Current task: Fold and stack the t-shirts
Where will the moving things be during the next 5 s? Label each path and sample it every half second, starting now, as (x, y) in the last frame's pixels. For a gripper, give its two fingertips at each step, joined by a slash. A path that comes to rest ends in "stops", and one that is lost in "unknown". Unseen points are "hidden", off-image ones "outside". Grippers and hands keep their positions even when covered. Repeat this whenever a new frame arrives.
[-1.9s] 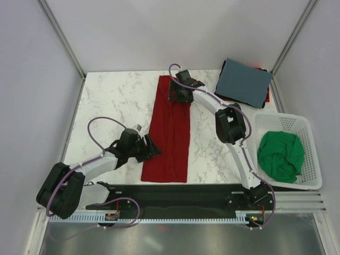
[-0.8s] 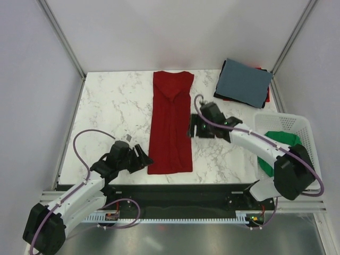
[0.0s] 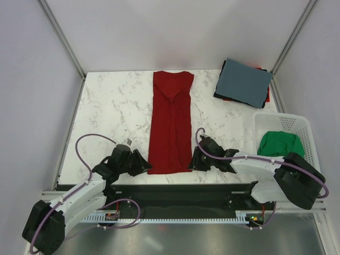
dark red t-shirt: (172, 123) (172, 123) (173, 126) (173, 114) (172, 112) (173, 109) stops
robot's left gripper: (146, 169)/(151, 167) (151, 169)/(151, 169) (151, 167)/(151, 167) (151, 136)/(151, 136) (149, 121)/(149, 121) (152, 111)/(152, 111) (151, 104)/(157, 101) (149, 123)/(156, 120) (149, 140)/(155, 137) (150, 137)/(156, 134) (151, 138)/(156, 135)
robot's right gripper: (188, 168)/(191, 169) (190, 170)/(190, 170) (195, 172)/(195, 172) (196, 134)/(196, 134) (193, 120)/(193, 120) (192, 114)/(192, 114) (186, 97)/(196, 99) (181, 124)/(191, 125) (185, 137)/(195, 138) (188, 132)/(194, 133) (189, 135)/(189, 135)

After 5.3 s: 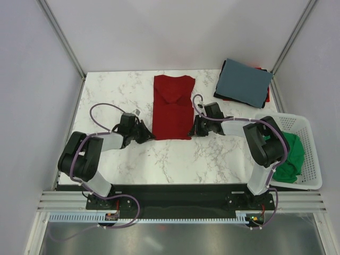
dark red t-shirt: (173, 107) (177, 128) (180, 137) (180, 135) (179, 131) (178, 131) (180, 134) (184, 137) (184, 137) (184, 134) (184, 132)
robot's left gripper: (155, 137)/(155, 137) (159, 147)/(159, 147) (155, 148)/(155, 148) (157, 126)/(157, 126) (159, 102)/(165, 98) (156, 120)/(163, 117) (167, 146)/(172, 145) (151, 127)/(159, 126) (134, 143)/(143, 143) (130, 144)/(139, 145) (129, 143)/(139, 143)
robot's right gripper: (189, 135)/(189, 135) (198, 144)/(198, 144) (203, 152)/(203, 152) (204, 135)/(204, 135) (196, 104)/(207, 109) (181, 132)/(188, 134) (191, 150)/(196, 151) (194, 134)/(209, 136) (199, 126)/(213, 129) (194, 117)/(201, 120) (194, 129)/(194, 129)

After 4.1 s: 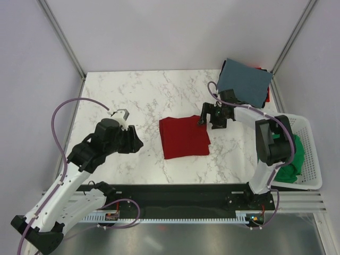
dark red t-shirt: (184, 137) (184, 134) (184, 131) (191, 118) (205, 98) (219, 80) (229, 76) (236, 74) (241, 76) stops
robot's left gripper: (133, 143)/(142, 143) (129, 143)/(139, 144) (129, 143)/(139, 143) (126, 142)/(136, 142) (126, 142)/(135, 142) stops
robot's right gripper: (198, 125)/(212, 128) (193, 119)/(199, 121) (193, 130)/(193, 130) (201, 98)/(201, 98) (216, 75)/(216, 75) (227, 61)/(227, 61) (239, 57)/(239, 57) (252, 52)/(252, 52) (259, 63)/(259, 63) (263, 63)/(269, 75) (253, 47)/(263, 59)

